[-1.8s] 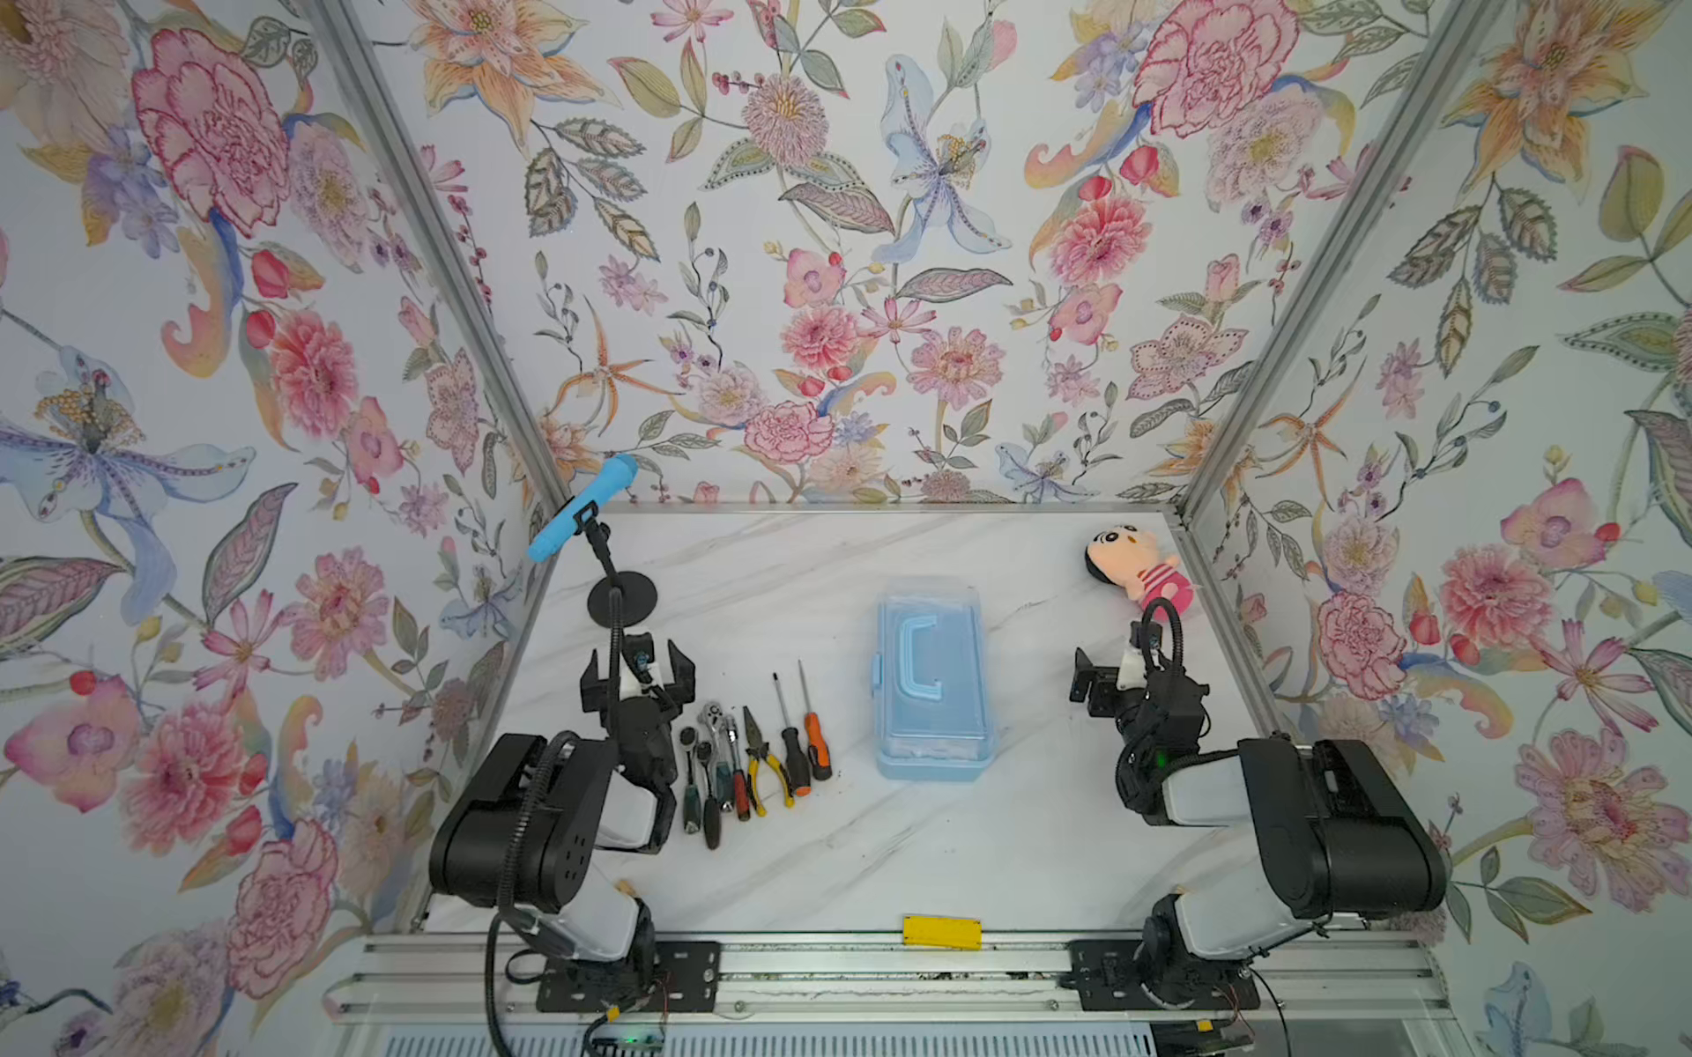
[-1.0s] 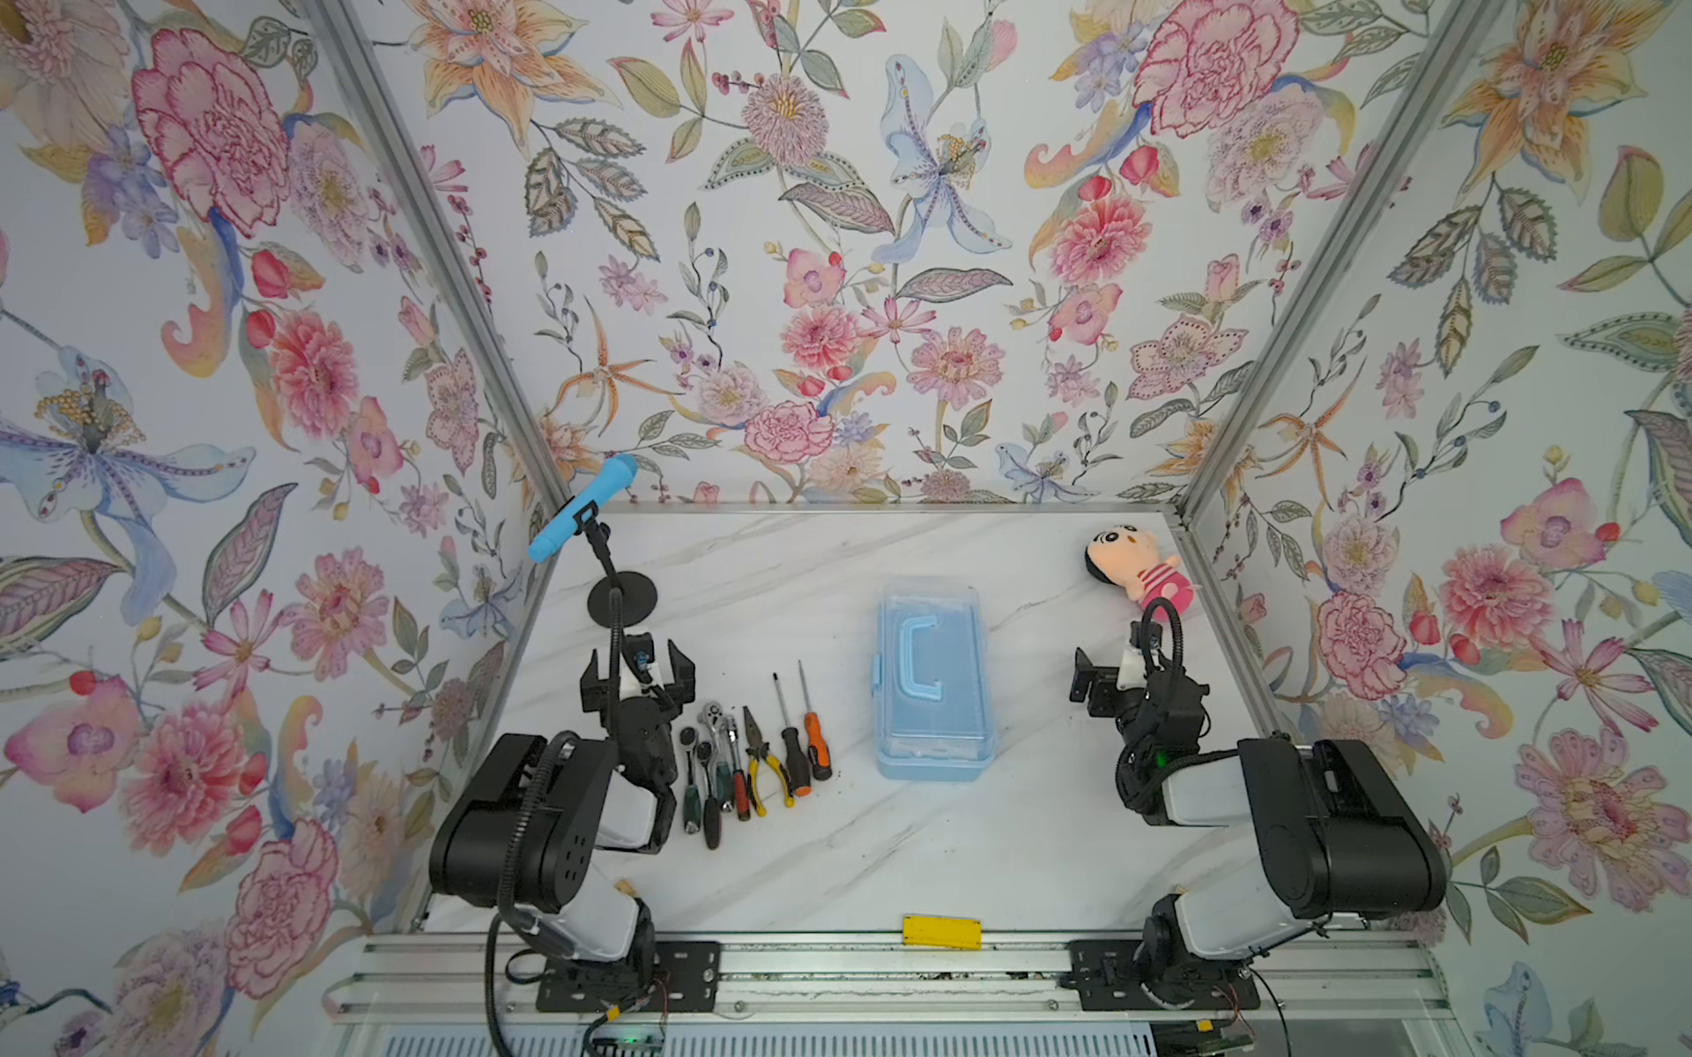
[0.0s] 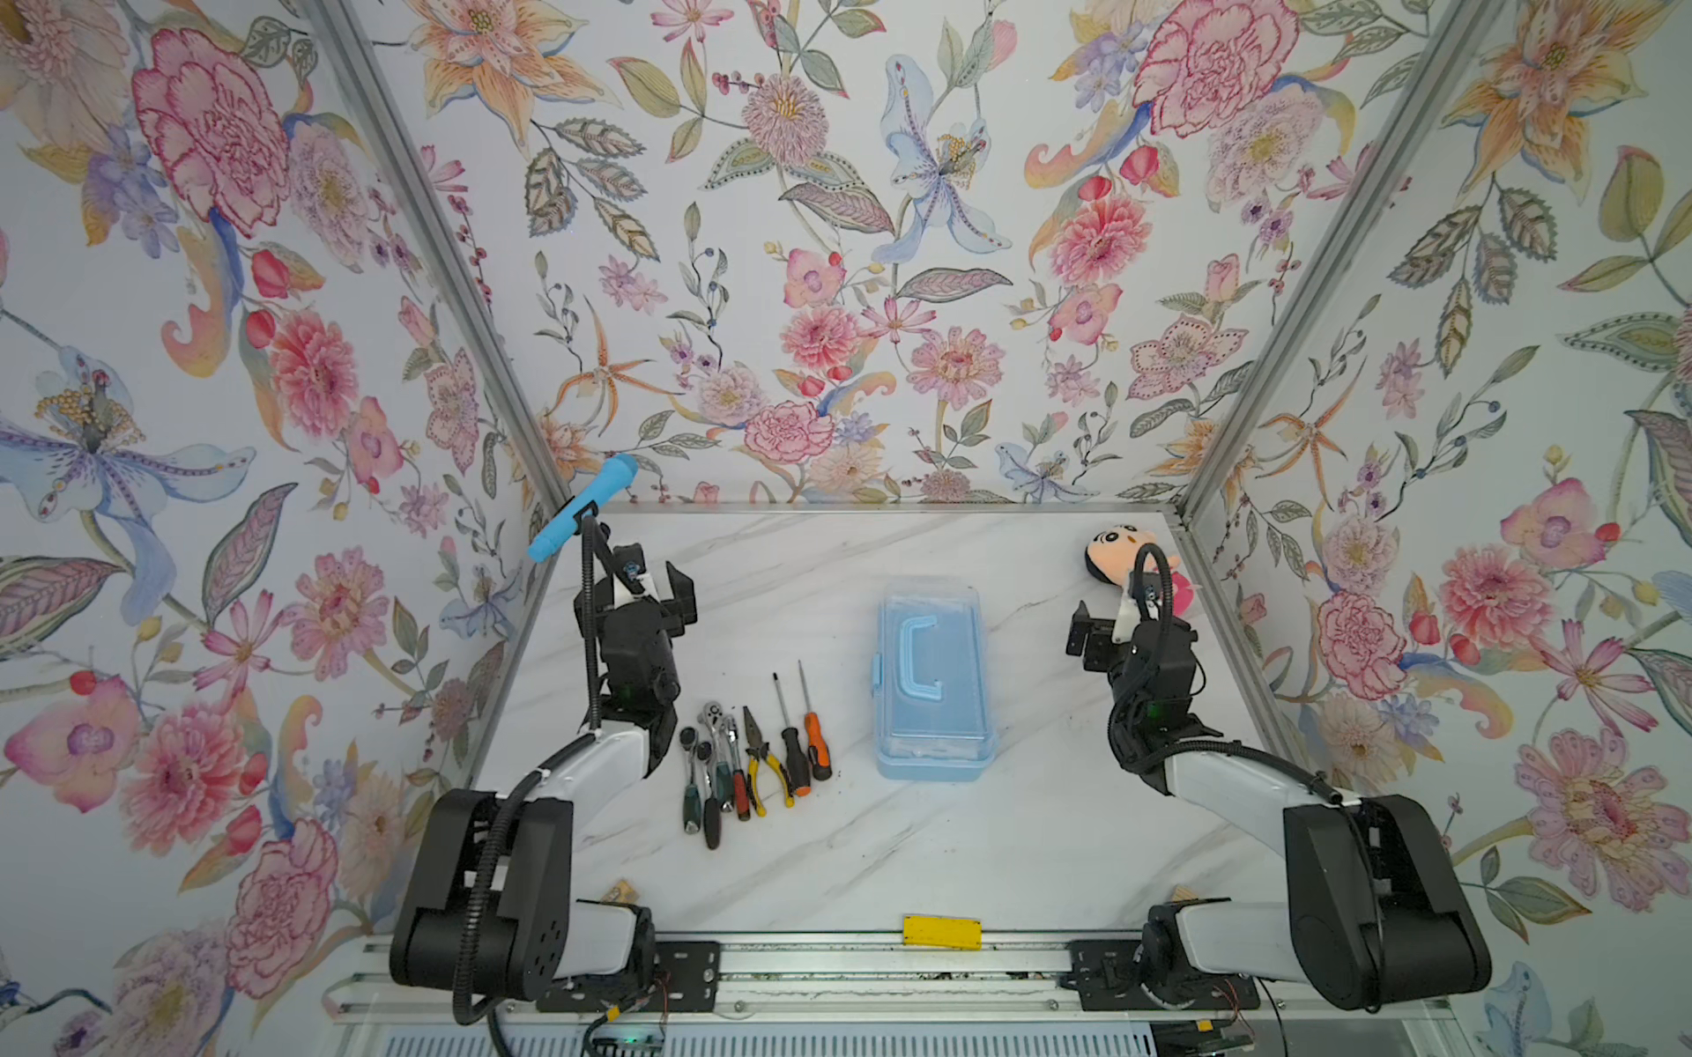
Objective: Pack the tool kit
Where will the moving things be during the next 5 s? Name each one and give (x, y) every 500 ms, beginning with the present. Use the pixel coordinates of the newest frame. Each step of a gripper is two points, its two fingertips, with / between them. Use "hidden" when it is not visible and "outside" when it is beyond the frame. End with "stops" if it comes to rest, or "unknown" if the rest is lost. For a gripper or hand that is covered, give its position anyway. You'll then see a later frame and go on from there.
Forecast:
robot's left gripper: (595, 578)/(667, 565) (717, 576)/(780, 571) (757, 629)/(813, 626) (773, 649)/(825, 644) (792, 660)/(841, 656) (813, 662)/(861, 659) (816, 656)/(864, 653) (816, 656)/(863, 653) (833, 630)/(881, 630) (865, 628)/(902, 625) (857, 651)/(894, 646)
robot's right gripper: (1085, 603)/(1155, 609) (1010, 535)/(1074, 544) (911, 615)/(938, 620) (894, 660)/(917, 666) (884, 659)/(906, 668) (880, 653)/(892, 665) (878, 652)/(888, 662) (881, 653)/(884, 656) (910, 633)/(910, 637) (927, 634)/(925, 639) (929, 635)/(928, 639)

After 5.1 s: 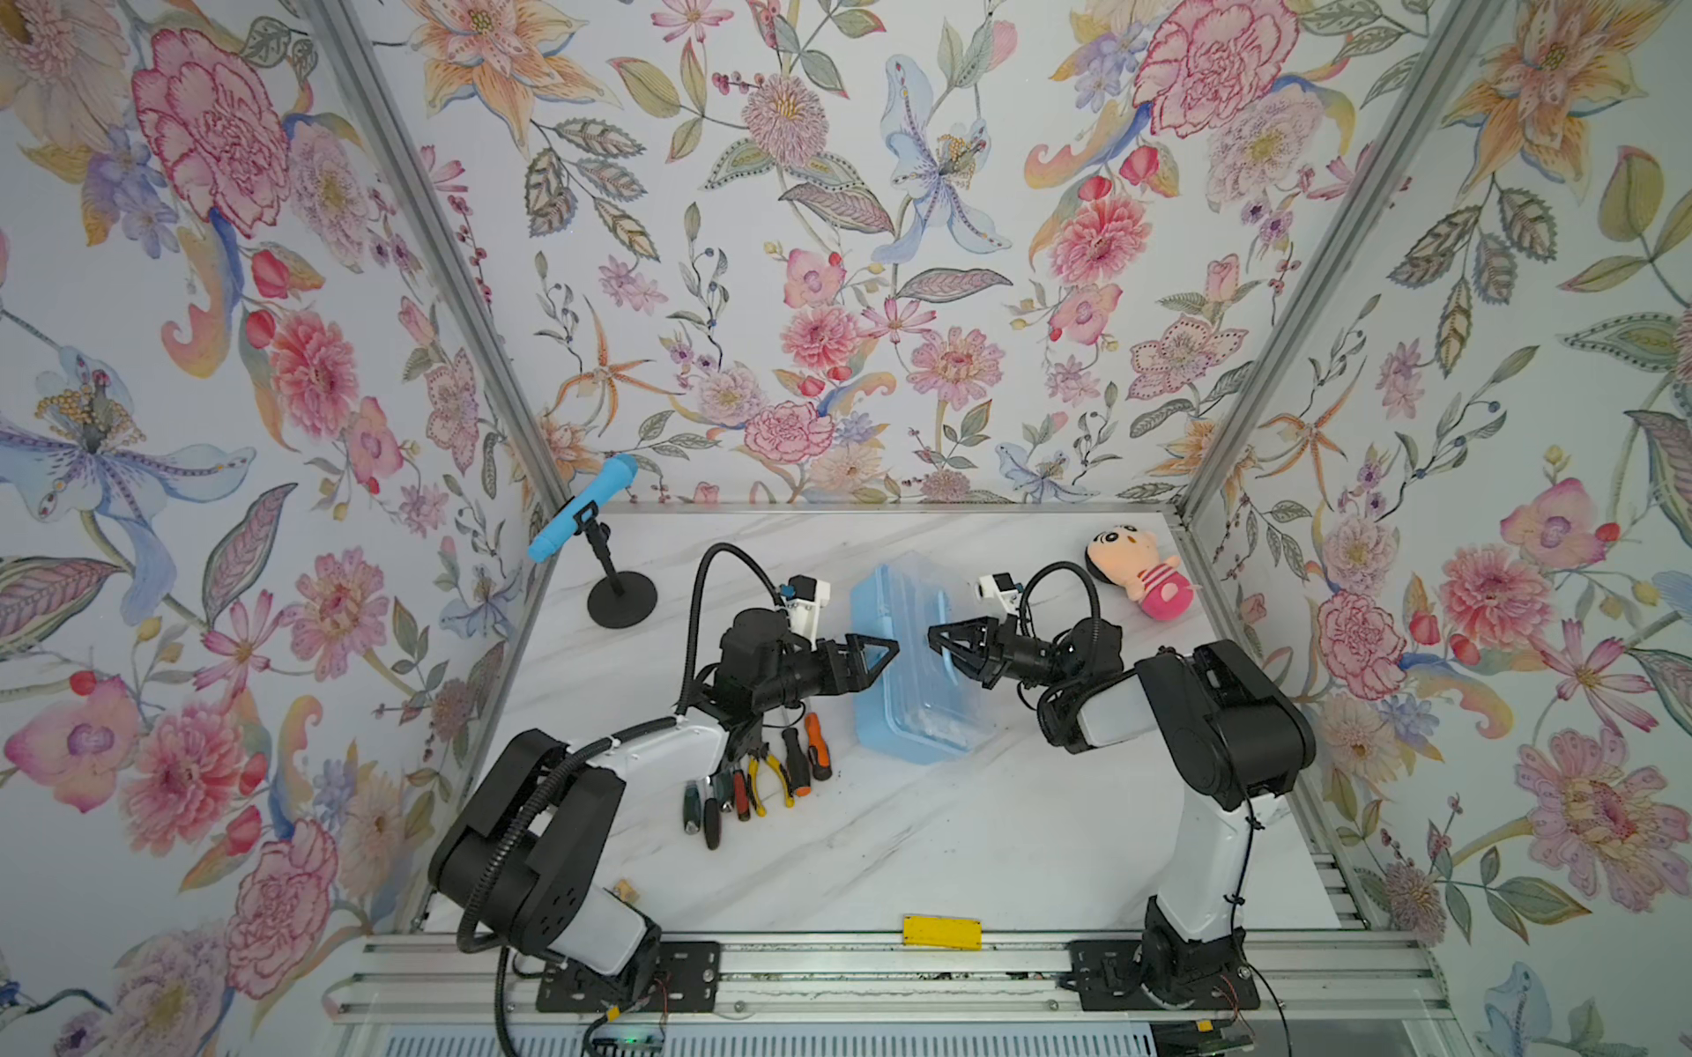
robot's left gripper: (860, 650)/(896, 646) (879, 645)/(891, 628) (881, 642)/(880, 610) (879, 643)/(879, 610) (887, 628)/(886, 597) (853, 651)/(855, 624) (824, 609)/(851, 596) (851, 629)/(884, 618) (869, 625)/(902, 615) (882, 618)/(912, 606) (888, 615)/(918, 602)

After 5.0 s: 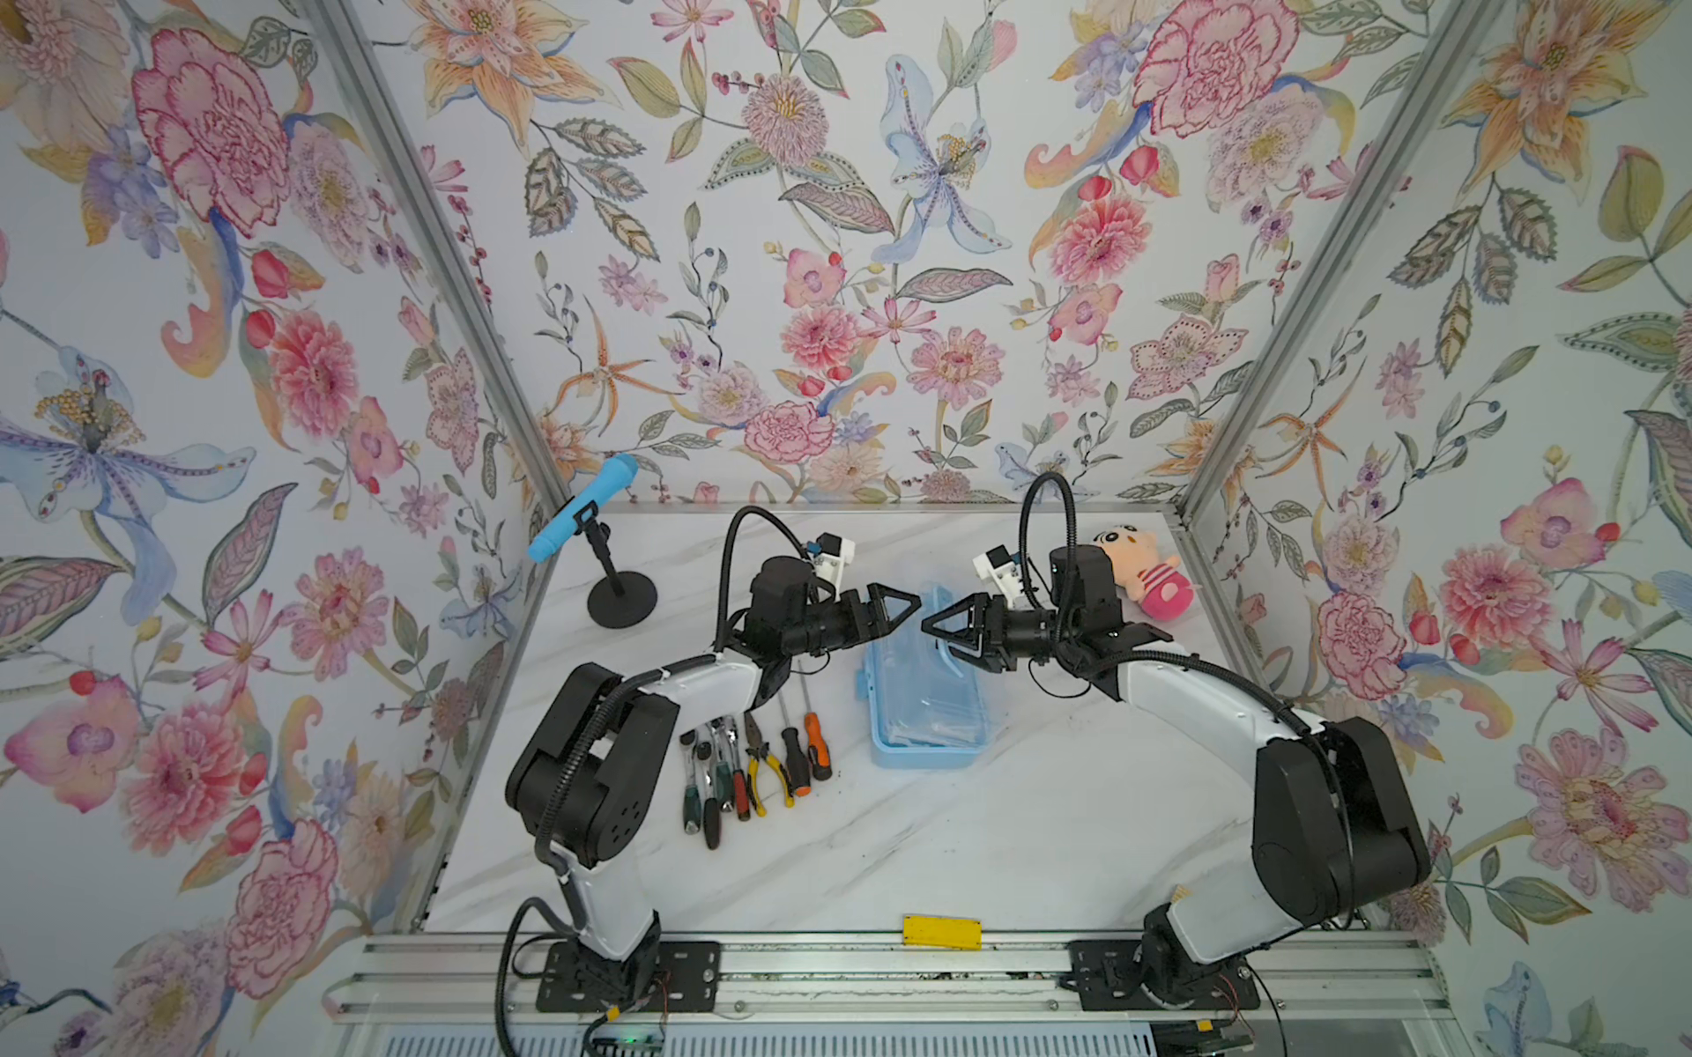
blue toolbox with clear lid: (928, 676) (931, 676) (938, 676) (964, 679) (977, 684) stops
robot's left gripper: (890, 614)/(920, 602) (900, 611)/(930, 601) (929, 597)/(959, 589) (1002, 587)/(1035, 582) (985, 584)/(1024, 583) (805, 649)/(858, 645) (714, 725)/(749, 715) (705, 739)/(728, 731) (708, 735)/(724, 730) stops
robot's right gripper: (923, 626)/(937, 643) (940, 620)/(958, 635) (1016, 605)/(1046, 624) (1084, 617)/(1119, 642) (1090, 630)/(1124, 654) (978, 655)/(1017, 659) (940, 656)/(975, 655) stops

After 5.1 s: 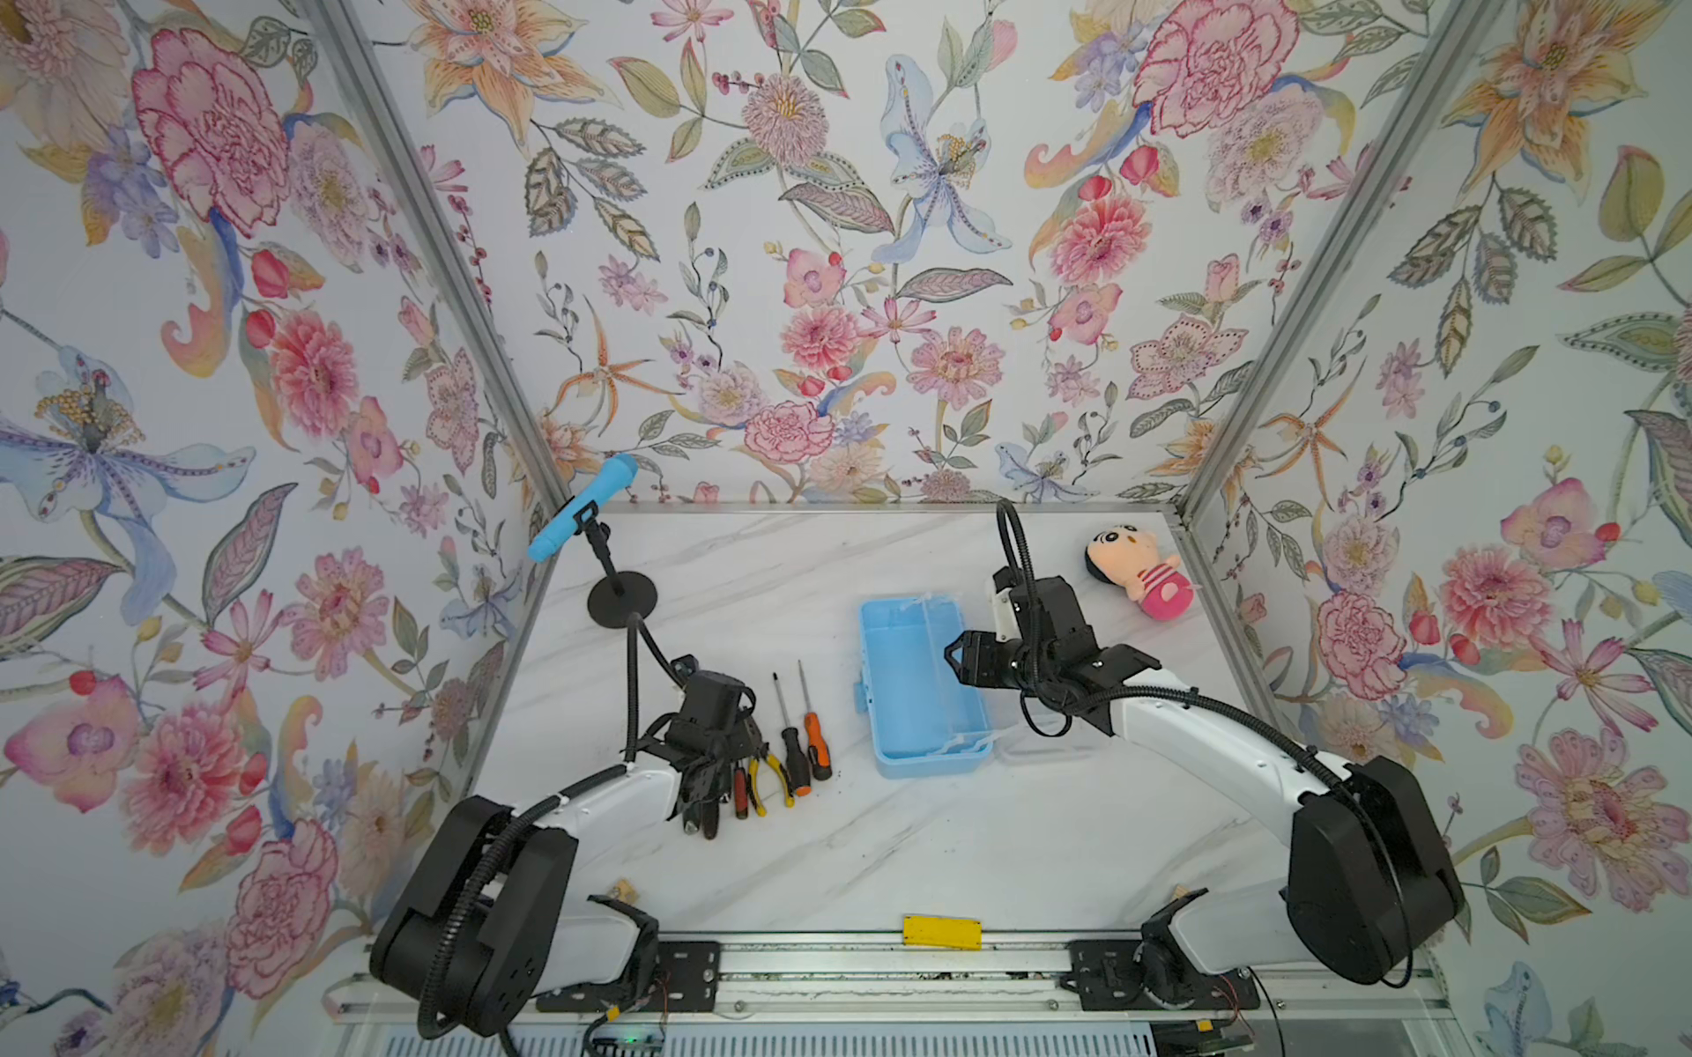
ratchet with slim dark handle: (724, 753) (732, 729) (775, 682) (888, 666) (923, 687) (939, 701) stops
red-handled ratchet: (735, 766) (735, 766) (735, 766) (735, 766) (735, 766) (735, 766) (735, 766) (735, 766) (735, 766) (765, 748) (841, 702)
robot's left gripper: (719, 730)/(725, 728) (729, 716)/(735, 714) (780, 663)/(785, 662) (893, 645)/(897, 643) (926, 669)/(930, 666) (930, 657)/(939, 651) (823, 644)/(846, 636) (717, 748)/(737, 740) (724, 750)/(741, 743) (732, 744)/(738, 742) (763, 660)/(770, 657)

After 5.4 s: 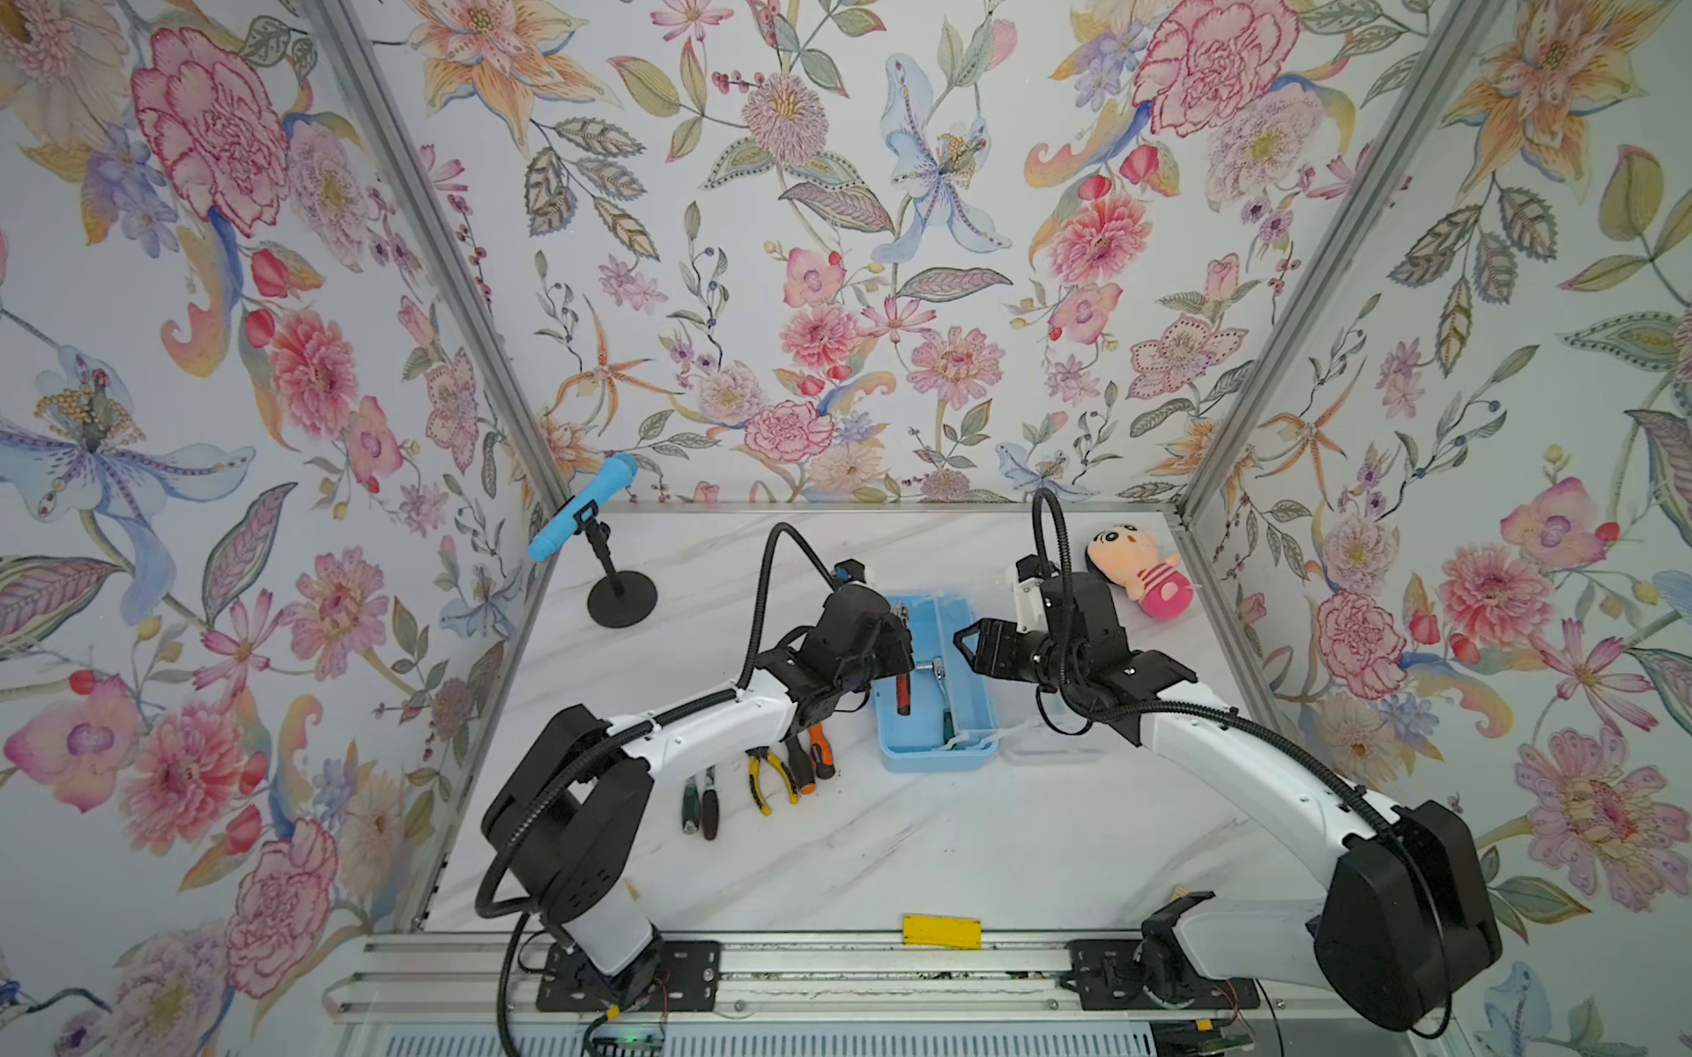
black-handled ratchet: (709, 790) (709, 790) (709, 790) (709, 790) (709, 790) (709, 790) (713, 786) (718, 778) (757, 714) (864, 656) (897, 654)
robot's left gripper: (900, 635)/(906, 633) (914, 639)/(921, 637) (900, 650)/(909, 649) (894, 643)/(912, 640) (755, 693)/(775, 688) (700, 762)/(720, 755) (705, 764)/(721, 758) (713, 757)/(720, 755) (737, 704)/(744, 701) (878, 620)/(886, 618) (896, 630)/(903, 630)

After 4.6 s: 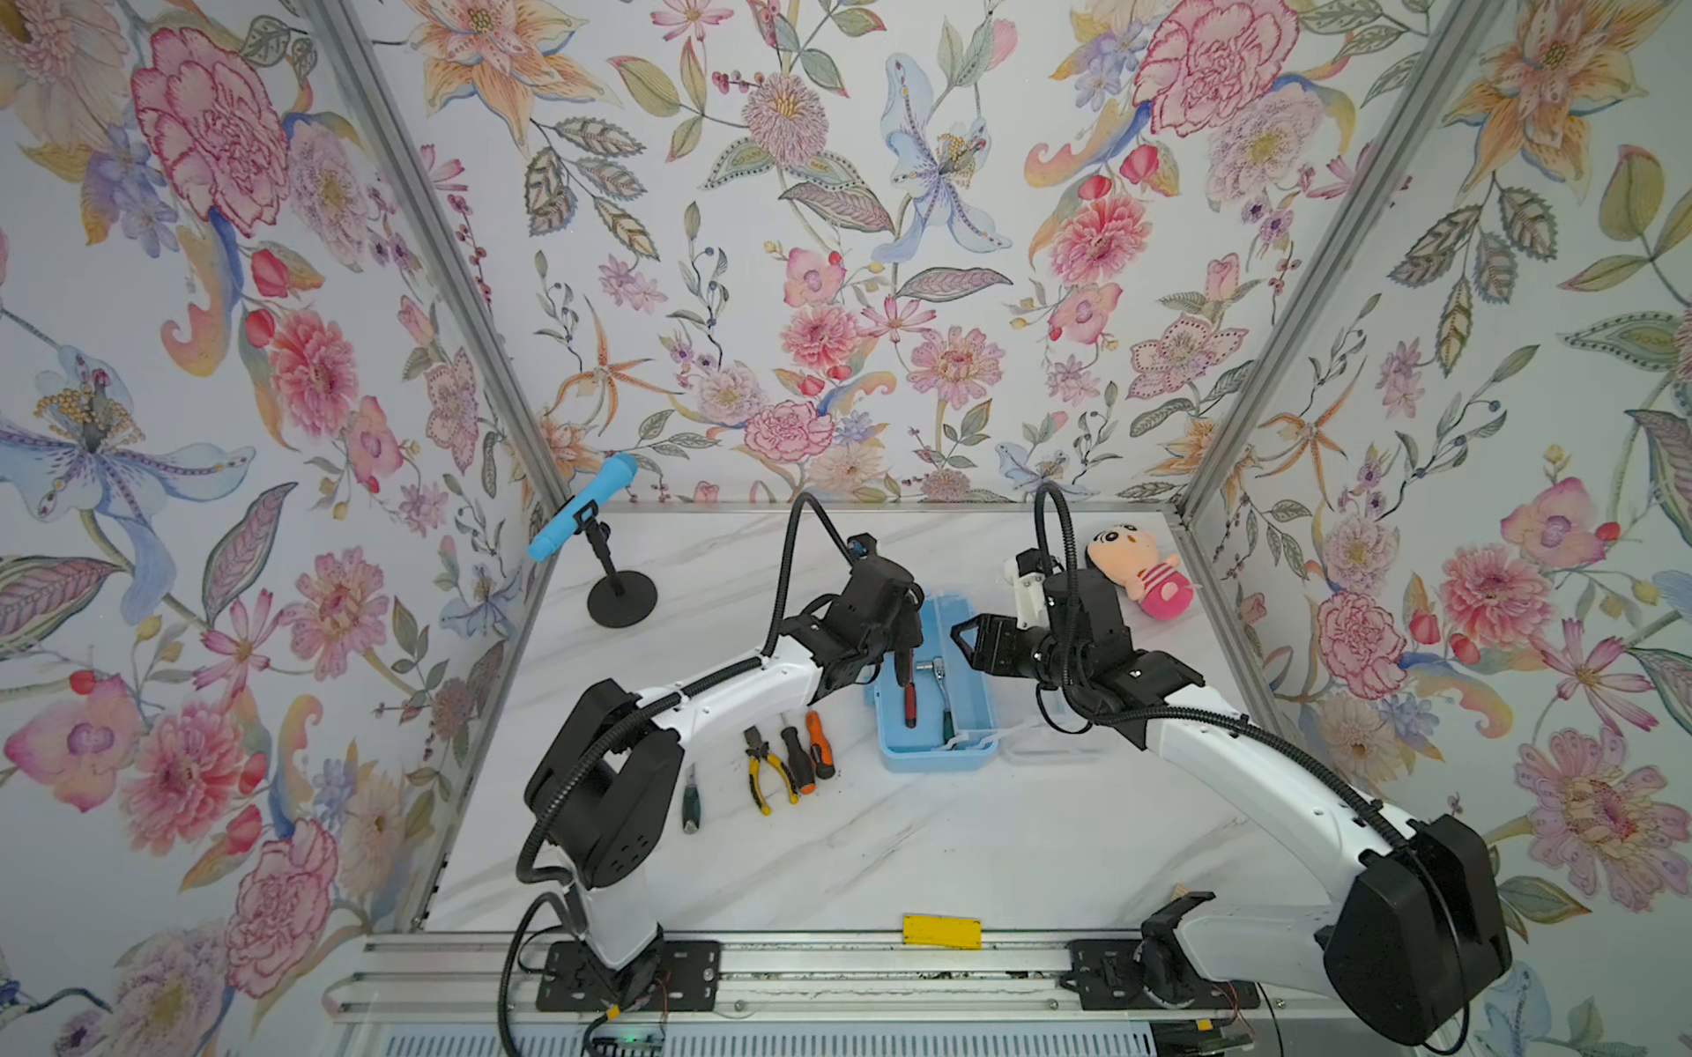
green-handled ratchet: (690, 780) hidden hidden (690, 780) (690, 780) (690, 780) (690, 780) (696, 768) (709, 735) (786, 699) (893, 660)
robot's left gripper: (899, 612)/(907, 611) (893, 637)/(900, 637) (893, 645)/(903, 644) (879, 606)/(903, 605) (743, 675)/(769, 669) (682, 749)/(707, 738) (677, 763)/(700, 752) (686, 757)/(695, 753) (695, 748)/(702, 745) (826, 622)/(833, 620) (909, 633)/(916, 632)
robot's right gripper: (954, 632)/(985, 635) (968, 635)/(1000, 640) (971, 636)/(1002, 642) (969, 620)/(1001, 624) (921, 635)/(954, 633) (863, 694)/(898, 686) (858, 694)/(893, 686) (865, 687)/(899, 681) (869, 683)/(903, 677) (915, 634)/(948, 635) (950, 628)/(983, 631)

